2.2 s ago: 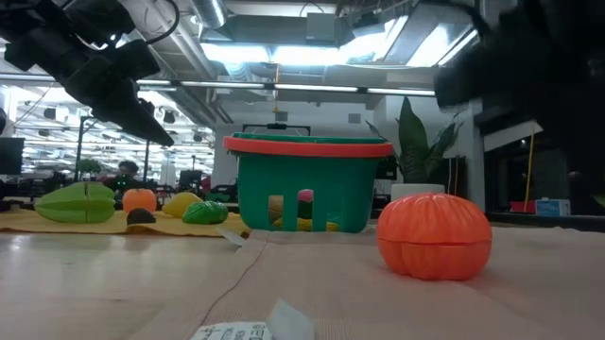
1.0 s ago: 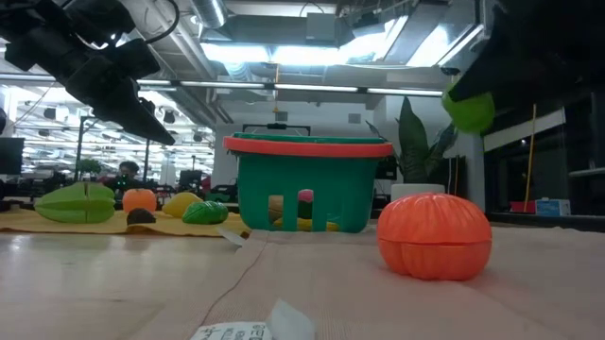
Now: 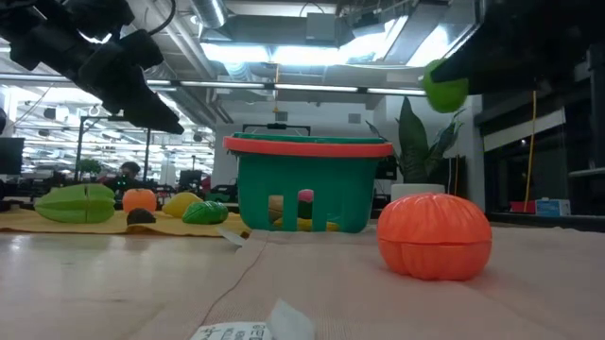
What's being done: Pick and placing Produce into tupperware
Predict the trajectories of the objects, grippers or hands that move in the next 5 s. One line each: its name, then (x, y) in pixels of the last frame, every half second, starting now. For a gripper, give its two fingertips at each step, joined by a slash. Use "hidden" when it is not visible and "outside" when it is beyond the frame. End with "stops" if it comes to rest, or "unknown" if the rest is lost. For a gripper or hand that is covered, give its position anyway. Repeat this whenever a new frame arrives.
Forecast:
green toy fruit: (445, 85) (367, 81) (317, 86) (310, 101) (311, 105) (316, 119) (316, 158) (317, 181) (319, 200) (320, 209) (320, 210)
robot's right gripper: (434, 82)/(451, 93) (351, 77)/(369, 87) (301, 77)/(313, 90) (298, 89)/(306, 106) (308, 105)/(315, 119) (315, 92)/(320, 105) (298, 150)/(303, 155) (300, 168)/(306, 170) (296, 166)/(306, 168) (307, 151)/(311, 152) (342, 59)/(331, 78)

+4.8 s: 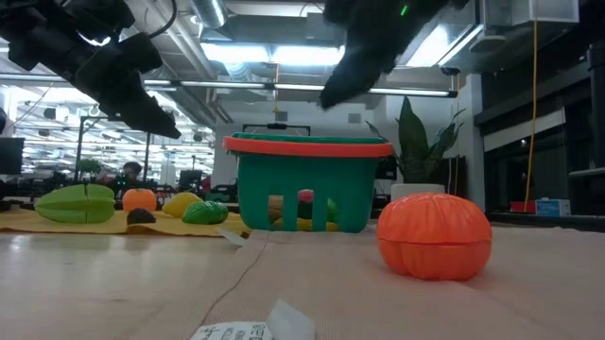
robot's right gripper: (324, 93)/(324, 104) (392, 53)/(364, 80) (427, 99)/(384, 118) (433, 143)/(377, 154) (420, 156)/(373, 167) (401, 149)/(366, 165) (420, 183)/(378, 188) (440, 184)/(394, 190) (444, 260)/(398, 230) (447, 261)/(400, 231) (438, 273)/(395, 239)

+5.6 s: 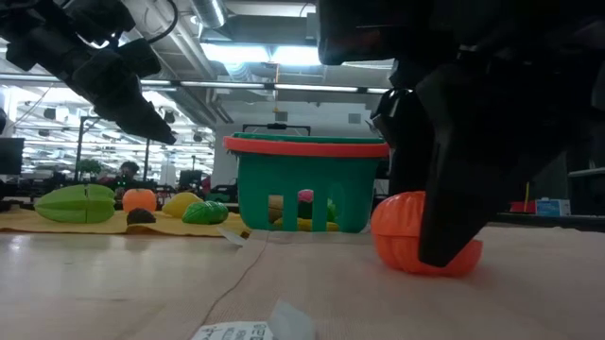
orange toy pumpkin: (426, 233) (391, 172) (356, 111) (341, 80) (366, 82) (392, 73) (401, 65) (383, 70) (332, 85) (299, 113) (307, 119)
robot's right gripper: (432, 266)/(401, 243) (434, 235)/(405, 222) (351, 114)/(337, 126) (332, 86)/(334, 97) (344, 84)/(357, 102) (391, 43)/(389, 67) (392, 60)/(391, 77) (372, 54)/(374, 73) (317, 78)/(323, 92) (284, 109)/(290, 121) (302, 118)/(303, 127)

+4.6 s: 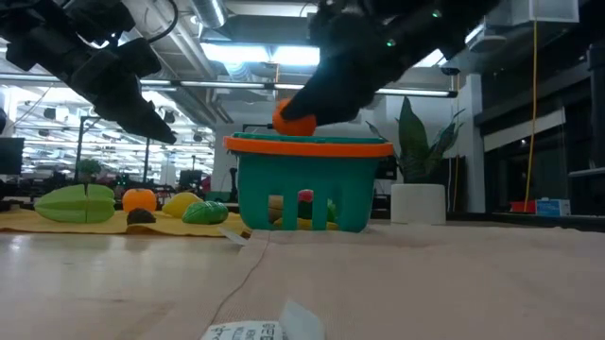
orange toy pumpkin: (294, 119) (310, 119) (297, 141) (289, 176) (283, 207) stops
robot's right gripper: (284, 119)/(289, 129) (303, 119)/(304, 128) (290, 144)/(293, 149) (272, 178)/(277, 179) (289, 153)/(290, 158) (407, 109)/(384, 129) (545, 119)/(486, 150) outside/(557, 160) outside outside outside

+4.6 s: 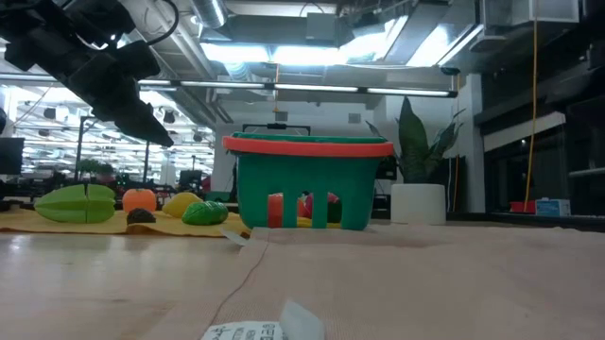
small red-pink toy fruit: hidden hidden hidden hidden hidden hidden hidden hidden hidden (462, 74) (412, 73)
robot's right gripper: outside outside outside outside outside outside outside outside outside (441, 45)/(438, 53) (401, 47)/(399, 57)

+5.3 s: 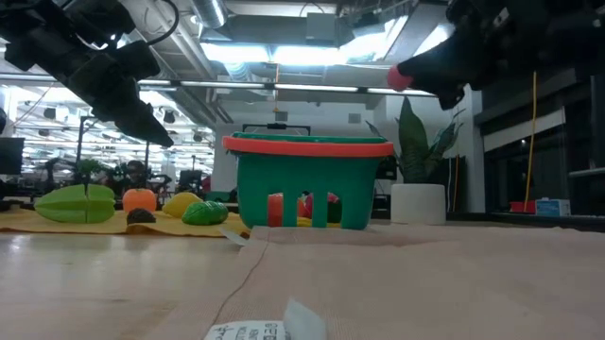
small red-pink toy fruit: (400, 77) (370, 90) (323, 92) (312, 116) (313, 134) (311, 155) (300, 176) (287, 185) (300, 197) (306, 201) (306, 201)
robot's left gripper: (172, 145)/(165, 137) (172, 145)/(166, 136) (171, 146)/(165, 137) (171, 146)/(164, 137) (172, 146)/(164, 137) (172, 146)/(164, 137) (171, 146)/(164, 138) (161, 163)/(152, 156) (164, 161)/(156, 155) (177, 148)/(169, 139) (184, 136)/(177, 126)
robot's right gripper: (399, 68)/(396, 76) (376, 81)/(373, 88) (319, 85)/(318, 91) (311, 113)/(310, 118) (323, 114)/(321, 118) (302, 160)/(301, 163) (283, 186)/(282, 187) (285, 187)/(283, 188) (274, 164)/(273, 170) (328, 107)/(321, 121) (499, 109)/(473, 129)

